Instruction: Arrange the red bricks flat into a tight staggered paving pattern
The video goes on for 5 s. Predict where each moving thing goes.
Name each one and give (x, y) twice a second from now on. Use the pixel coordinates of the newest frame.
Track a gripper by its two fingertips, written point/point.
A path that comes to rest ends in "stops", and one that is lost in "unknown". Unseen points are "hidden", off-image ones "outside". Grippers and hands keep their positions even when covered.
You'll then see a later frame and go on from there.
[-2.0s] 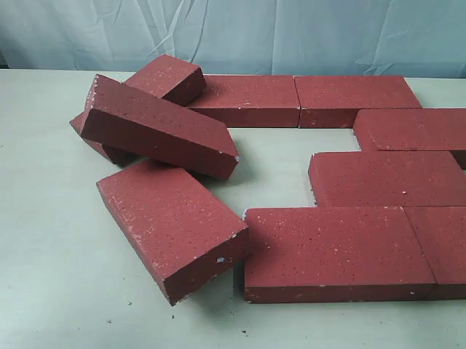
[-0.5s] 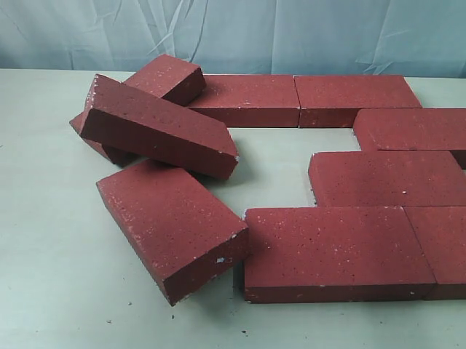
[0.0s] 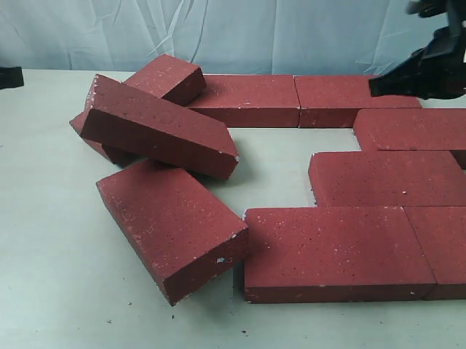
red brick: (158, 127) (158, 127) (158, 127) (158, 127) (158, 127) (158, 127) (172, 122) (181, 120) (208, 125) (235, 130) (237, 134)
red brick: (173, 227) (173, 227) (173, 227) (173, 227) (173, 227) (173, 227) (177, 224) (172, 228) (166, 230) (161, 231) (154, 234)
robot's left gripper: outside (36, 76)/(36, 76) (54, 94)/(54, 94) (79, 91)/(80, 91) (81, 94)/(81, 94) (85, 100)/(85, 100) (101, 100)/(101, 100) (116, 98)/(116, 98) (195, 120)/(196, 120) (190, 129)/(190, 129) (156, 138)/(156, 138)
robot's right gripper: (404, 76)/(404, 76) (335, 117)/(335, 117) (282, 129)/(282, 129) (260, 147)/(260, 147) (245, 153)/(245, 153) (241, 154)/(241, 154) (240, 152)/(240, 152) (258, 135)/(258, 135) (335, 114)/(335, 114) (328, 130)/(328, 130) (294, 130)/(294, 130)

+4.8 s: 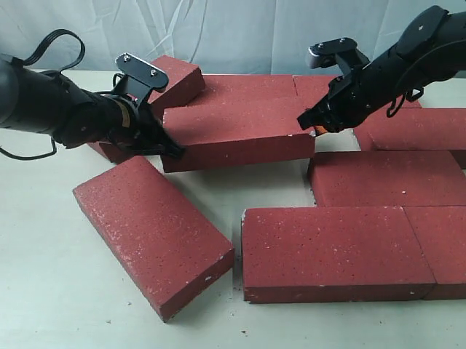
red brick: (238, 135) (235, 133) (235, 145) (236, 153) (236, 153) (234, 148) (232, 145) (236, 145) (240, 144) (240, 143) (240, 140)
robot's left gripper: (166, 137)/(167, 137) (150, 133)/(151, 134) (163, 133)/(163, 133) (152, 127)/(160, 131) (143, 130)/(145, 131) (149, 132)/(150, 132) (152, 130)/(152, 130) (161, 137)/(162, 137) (173, 131)/(173, 131) (162, 134)/(162, 134) (164, 133)/(164, 133)
robot's right gripper: (306, 132)/(306, 132) (293, 131)/(293, 131) (307, 137)/(307, 137) (311, 135)/(311, 135) (256, 180)/(256, 180) (247, 176)/(247, 176) (241, 159)/(241, 159) (272, 157)/(272, 157) (265, 166)/(265, 166) (241, 170)/(241, 170) (241, 165)/(241, 165)

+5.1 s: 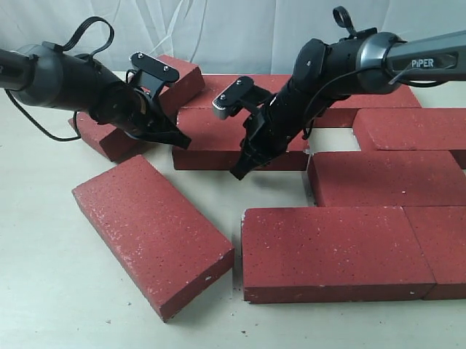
red brick: (240, 139) (243, 139) (246, 139) (248, 139) (261, 140) (273, 140) (282, 140) (284, 141) (285, 141) (296, 139) (304, 140)
robot's left gripper: (164, 133)/(164, 133) (166, 131)/(166, 132) (167, 134)/(167, 134) (180, 138)/(181, 138) (194, 142)/(194, 142) (206, 141)/(207, 141) (219, 145)/(219, 145) (221, 145)/(221, 145) (198, 146)/(198, 146) (227, 141)/(228, 141) (239, 143)/(239, 143)
robot's right gripper: (241, 169)/(241, 169) (262, 160)/(262, 160) (281, 146)/(281, 146) (290, 133)/(290, 133) (295, 147)/(295, 147) (299, 143)/(299, 143) (331, 115)/(331, 115) (331, 115)/(331, 115) (328, 109)/(328, 109) (384, 99)/(384, 99) (394, 99)/(394, 99)

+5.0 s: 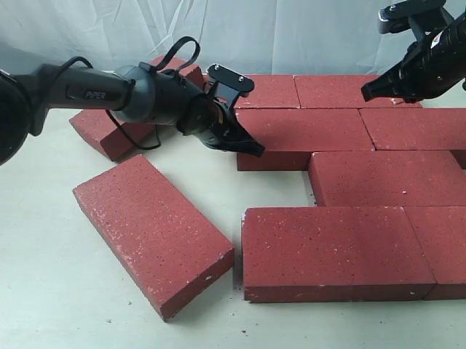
red brick: (154, 234) (154, 234) (154, 234) (154, 234) (154, 234) (154, 234) (152, 232) (151, 217) (153, 186) (158, 191) (159, 193)
robot's left gripper: (239, 143)/(239, 143) (234, 145)/(235, 146) (182, 90)/(182, 90) (101, 115)/(101, 116) (37, 128)/(38, 129) (66, 152)/(67, 152) (80, 170)/(81, 170) (89, 179)/(89, 179) (79, 182)/(80, 182) (75, 188)/(76, 189) (69, 187)/(69, 187)
robot's right gripper: (394, 99)/(394, 99) (392, 97)/(392, 97) (356, 98)/(356, 98) (244, 161)/(244, 161) (196, 234)/(196, 234) (209, 312)/(209, 312) (212, 308)/(212, 308) (202, 283)/(202, 283) (236, 209)/(236, 209) (251, 173)/(251, 173) (274, 156)/(274, 156)

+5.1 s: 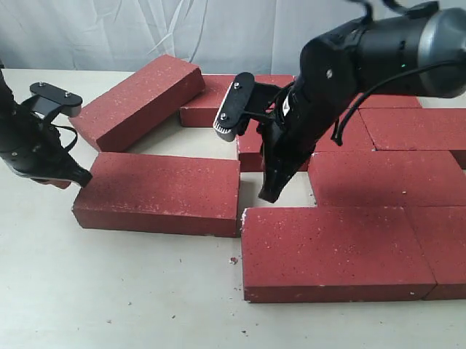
red brick: (159, 193) (159, 193) (159, 193) (159, 193) (163, 190) (165, 188) (165, 188) (165, 189) (165, 188) (166, 191) (168, 194)
robot's left gripper: (67, 184)/(67, 184) (63, 181)/(63, 181) (76, 185)/(76, 185) (79, 184)/(79, 184) (93, 185)/(93, 185) (94, 183)/(94, 183) (94, 183)/(94, 183) (98, 187)/(98, 187) (96, 184)/(96, 184) (92, 189)/(92, 189) (94, 184)/(94, 184)
robot's right gripper: (264, 170)/(264, 170) (178, 251)/(178, 251) (172, 242)/(172, 242) (186, 238)/(186, 238) (199, 218)/(199, 218) (213, 213)/(213, 213) (293, 161)/(293, 161) (286, 153)/(286, 153) (208, 225)/(208, 225) (213, 219)/(213, 219) (213, 216)/(213, 216)

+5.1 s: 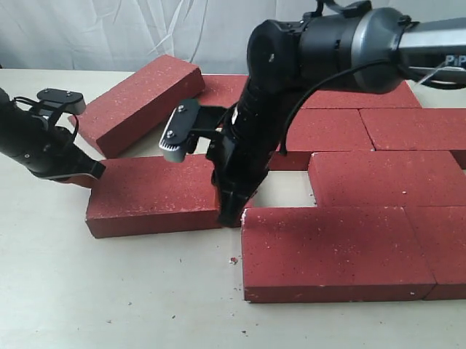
red brick: (169, 194) (179, 192) (205, 190) (222, 189) (225, 188) (226, 188) (230, 189) (234, 189) (239, 188) stops
robot's left gripper: (94, 183)/(94, 183) (105, 182)/(105, 182) (132, 179)/(132, 179) (149, 176)/(149, 176) (160, 176)/(160, 176) (148, 176)/(149, 176) (153, 194)/(153, 194) (167, 191)/(167, 191) (161, 193)/(162, 193) (123, 135)/(124, 136) (97, 116)/(97, 116)
robot's right gripper: (218, 209)/(218, 209) (267, 152)/(267, 152) (271, 153)/(271, 153) (273, 153)/(273, 153) (273, 154)/(273, 154) (273, 154)/(273, 154) (273, 154)/(273, 154) (273, 154)/(273, 154) (273, 154)/(273, 154) (261, 136)/(261, 136) (252, 54)/(252, 54)

